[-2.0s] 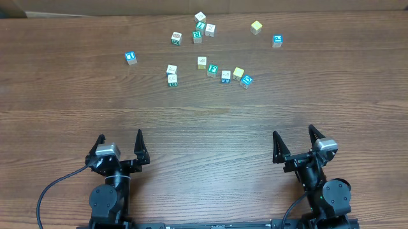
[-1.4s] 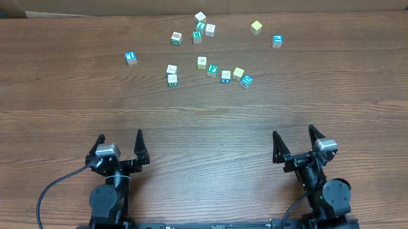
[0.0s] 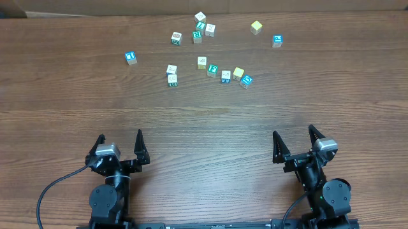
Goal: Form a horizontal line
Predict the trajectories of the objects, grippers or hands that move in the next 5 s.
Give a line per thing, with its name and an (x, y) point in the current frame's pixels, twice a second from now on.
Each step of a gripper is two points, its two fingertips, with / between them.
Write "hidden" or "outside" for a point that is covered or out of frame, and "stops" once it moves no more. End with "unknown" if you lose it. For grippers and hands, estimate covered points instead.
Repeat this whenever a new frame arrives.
robot's right gripper: (276, 133)/(308, 126) (276, 133)/(308, 126) (276, 133)/(308, 126) (276, 133)/(308, 126) (277, 133)/(309, 126) (277, 133)/(309, 126) (277, 132)/(309, 126) (280, 130)/(313, 120) (283, 133)/(318, 119) (296, 139)/(334, 122) (292, 133)/(331, 111)

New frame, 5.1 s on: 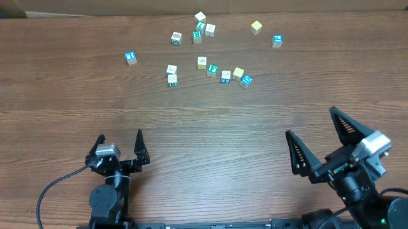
robot's right gripper: (289, 131)/(328, 108) (290, 122)/(329, 93) (285, 82)/(325, 53) (289, 61)/(329, 42) (268, 41)/(303, 31) (272, 34)/(303, 30) (271, 34)/(302, 31) (265, 38)/(293, 35) (248, 51)/(260, 51) (238, 66)/(238, 66) (234, 78)/(236, 79)

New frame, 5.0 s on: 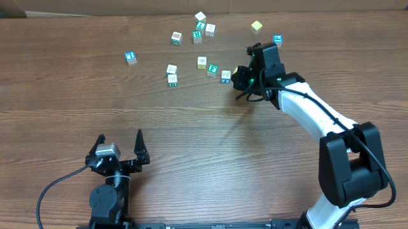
robot's right gripper: (234, 78)/(236, 79) (231, 78)/(242, 81) (225, 77)/(247, 82) (224, 76)/(249, 82) (226, 77)/(247, 82) (231, 83)/(240, 86) (237, 85)/(237, 85) (243, 84)/(243, 84) (253, 77)/(254, 77) (262, 68)/(276, 79) (259, 61)/(274, 70)

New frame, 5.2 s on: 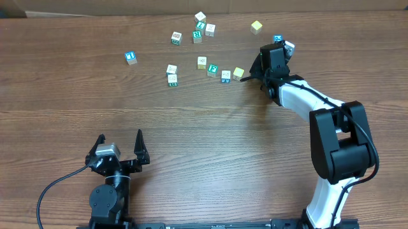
robot's right gripper: (259, 61)/(273, 68) (259, 63)/(271, 67) (259, 64)/(270, 68) (261, 67)/(269, 69) (261, 67)/(269, 69) (262, 68)/(268, 69) (267, 67)/(272, 69) (252, 63)/(274, 68) (235, 68)/(254, 73) (223, 70)/(241, 73) (225, 61)/(243, 66)

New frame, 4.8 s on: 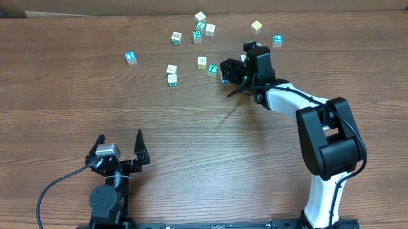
robot's right gripper: (223, 65)/(241, 69) (228, 62)/(244, 66) (234, 65)/(247, 69) (245, 71)/(264, 77) (239, 77)/(260, 75) (239, 77)/(253, 74) (241, 77)/(251, 76) (243, 79)/(251, 78) (260, 75)/(269, 74) (265, 103)/(274, 102) (264, 114)/(272, 114)

